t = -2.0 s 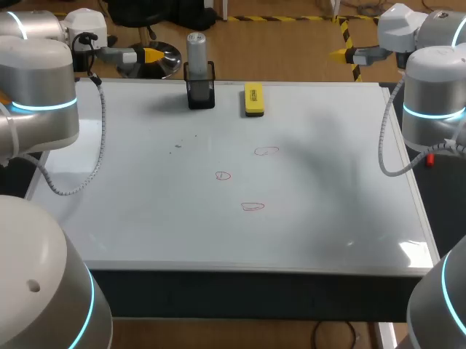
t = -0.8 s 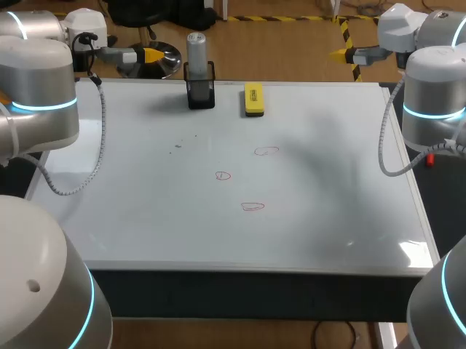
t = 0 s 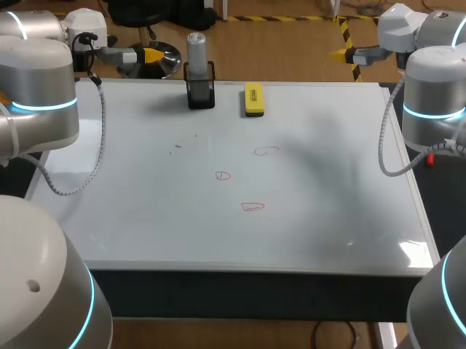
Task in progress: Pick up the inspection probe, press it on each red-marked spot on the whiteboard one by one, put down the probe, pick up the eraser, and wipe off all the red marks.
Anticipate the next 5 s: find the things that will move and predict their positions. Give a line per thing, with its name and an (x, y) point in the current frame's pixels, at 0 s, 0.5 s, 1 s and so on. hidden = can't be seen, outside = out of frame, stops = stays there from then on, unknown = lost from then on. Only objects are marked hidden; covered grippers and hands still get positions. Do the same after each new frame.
gray cylindrical inspection probe: (198, 68) (198, 68) (198, 68) (198, 68) (198, 68) (198, 68) (200, 66) (200, 62) (199, 50) (194, 45) (187, 47)
robot's left gripper: (137, 45) (140, 45) (165, 34) (196, 40) (207, 48) (210, 51) (212, 51) (212, 47) (210, 33) (207, 16) (204, 16)

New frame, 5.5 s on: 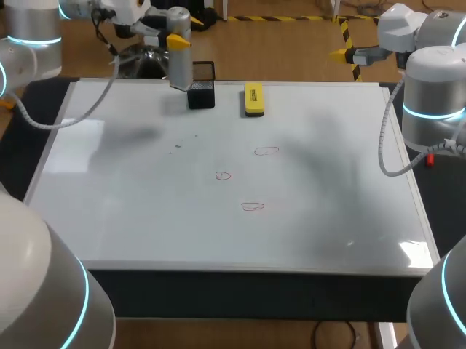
gray cylindrical inspection probe: (180, 49) (163, 71) (148, 86) (140, 89) stops
robot's left gripper: (192, 32) (173, 56) (160, 69) (150, 71) stops
robot's right gripper: (353, 39) (353, 39) (353, 39) (353, 39) (353, 39) (325, 33) (297, 33) (276, 44) (267, 50) (263, 60) (260, 69)

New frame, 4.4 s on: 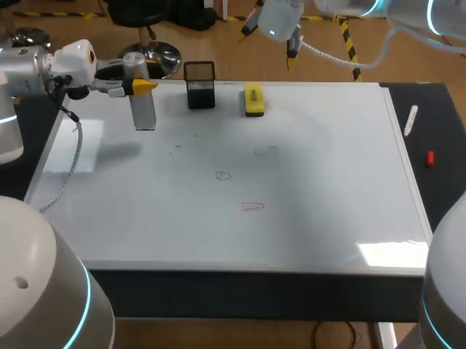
yellow whiteboard eraser: (254, 100) (254, 100) (254, 100) (254, 100) (254, 100) (254, 100) (254, 100) (254, 100) (261, 95) (273, 79) (292, 71)
robot's right gripper: (264, 57) (260, 67) (261, 81) (256, 83) (254, 89) (258, 97) (259, 97) (259, 97) (261, 93) (275, 78) (295, 67)

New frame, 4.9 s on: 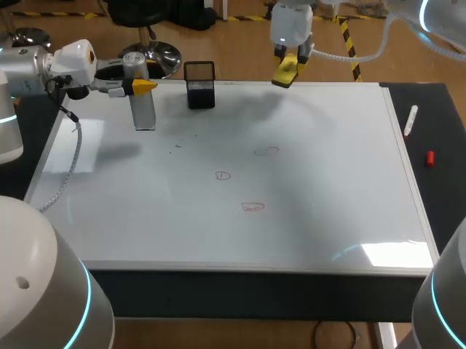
gray cylindrical inspection probe: (140, 92) (140, 92) (140, 92) (140, 92) (140, 92) (140, 92) (146, 95) (175, 113) (202, 128) (213, 137) (218, 143)
yellow whiteboard eraser: (287, 71) (315, 72) (337, 74) (345, 77) stops
robot's left gripper: (150, 72) (150, 72) (150, 72) (150, 72) (150, 72) (150, 72) (154, 75) (185, 93) (216, 111) (227, 120) (231, 128)
robot's right gripper: (290, 69) (318, 64) (345, 75) (352, 76) stops

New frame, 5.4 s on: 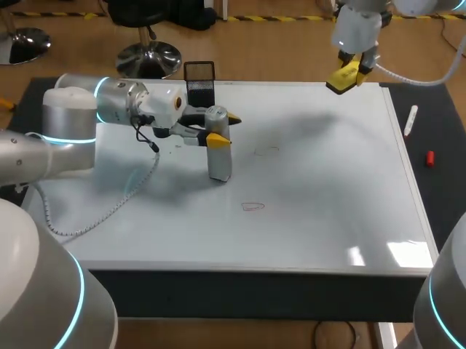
gray cylindrical inspection probe: (218, 143) (217, 137) (216, 131) (201, 119) (170, 105) (138, 90) stops
yellow whiteboard eraser: (346, 77) (346, 77) (346, 77) (346, 77) (346, 77) (346, 77) (339, 76) (333, 74) (290, 89) (247, 110) (217, 134)
robot's left gripper: (231, 129) (230, 130) (228, 116) (212, 103) (171, 81) (148, 73) stops
robot's right gripper: (352, 76) (352, 76) (352, 76) (352, 76) (352, 76) (352, 76) (352, 76) (338, 72) (297, 83) (249, 108) (218, 133)

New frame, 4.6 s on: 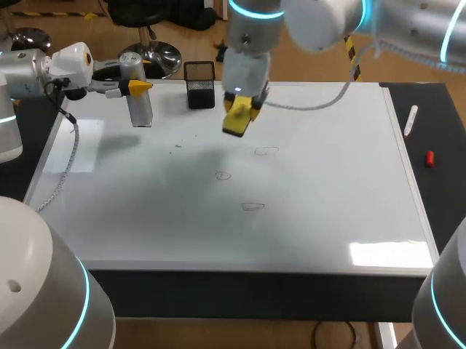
yellow whiteboard eraser: (238, 116) (211, 139) (205, 156) (203, 165) (205, 173) (215, 175) (225, 177) (231, 176) (234, 148) (258, 122) (298, 108)
robot's right gripper: (242, 113) (215, 137) (209, 153) (208, 164) (208, 168) (214, 172) (227, 173) (237, 173) (237, 140) (260, 118) (311, 100)

